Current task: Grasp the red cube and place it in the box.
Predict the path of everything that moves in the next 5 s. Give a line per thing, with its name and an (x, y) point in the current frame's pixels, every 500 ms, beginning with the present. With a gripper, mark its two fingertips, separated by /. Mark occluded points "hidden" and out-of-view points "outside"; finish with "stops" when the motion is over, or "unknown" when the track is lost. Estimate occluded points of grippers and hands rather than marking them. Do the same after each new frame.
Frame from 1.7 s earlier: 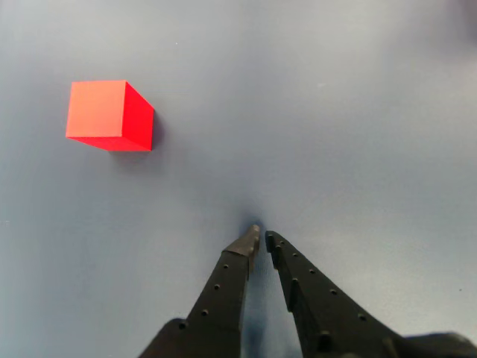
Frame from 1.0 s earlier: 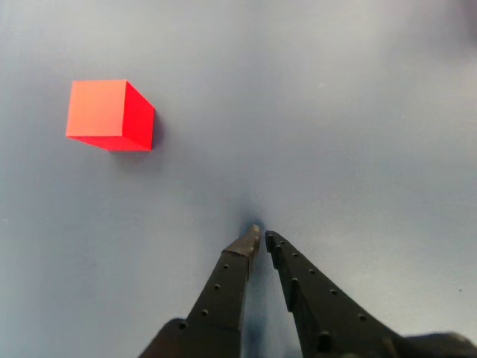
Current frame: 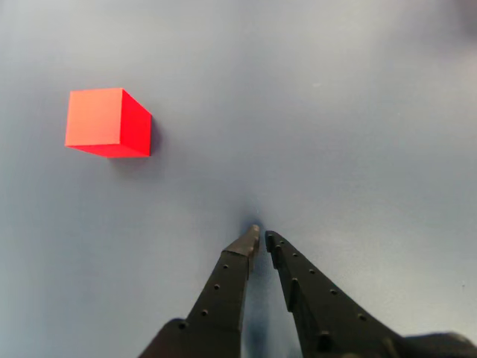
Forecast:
red cube: (110, 125) (123, 152) (136, 179) (156, 198) (195, 188) (213, 185) (215, 186) (218, 188) (225, 196) (228, 211) (230, 226)
black robot gripper: (255, 227)/(269, 233) (254, 226)/(269, 233) (252, 226)/(269, 233) (248, 226)/(269, 233) (229, 224)/(269, 233) (196, 224)/(269, 233) (156, 232)/(269, 233) (124, 238)/(269, 233) stops

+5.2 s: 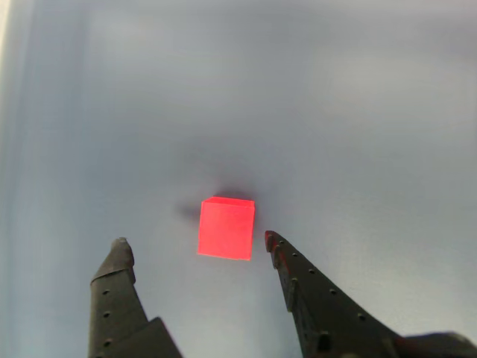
red cube: (227, 226) (226, 233) (224, 232) (226, 232) (235, 232) (241, 232) stops
black robot gripper: (121, 239)/(269, 233) (128, 237)/(269, 233) (158, 230)/(269, 233) (186, 225)/(269, 233) (199, 223)/(271, 233) (206, 222)/(271, 233) stops

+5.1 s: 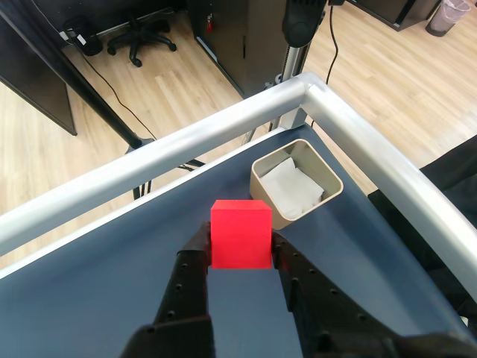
red cube: (241, 232) (241, 232) (241, 232) (241, 232) (241, 232) (241, 232) (241, 232) (246, 250) (243, 250) (244, 257) (273, 252)
black robot gripper: (207, 222)/(272, 233) (207, 222)/(272, 233) (207, 222)/(272, 233) (207, 222)/(272, 233) (207, 222)/(272, 233) (207, 222)/(272, 233) (207, 222)/(272, 233) (139, 237)/(270, 233) (89, 250)/(269, 233) (119, 241)/(269, 233) (184, 228)/(269, 233)

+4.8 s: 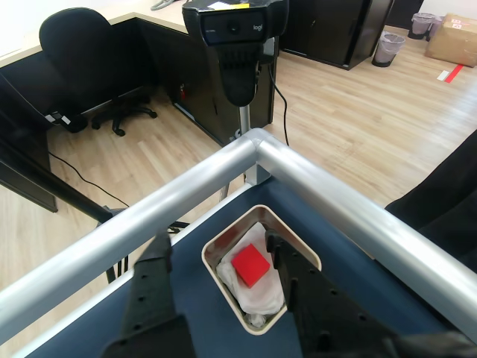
red cube: (250, 265) (306, 232) (368, 198) (455, 159) hidden hidden hidden hidden hidden hidden hidden
black robot gripper: (163, 229)/(269, 233) (214, 228)/(269, 233) (255, 227)/(269, 233) stops

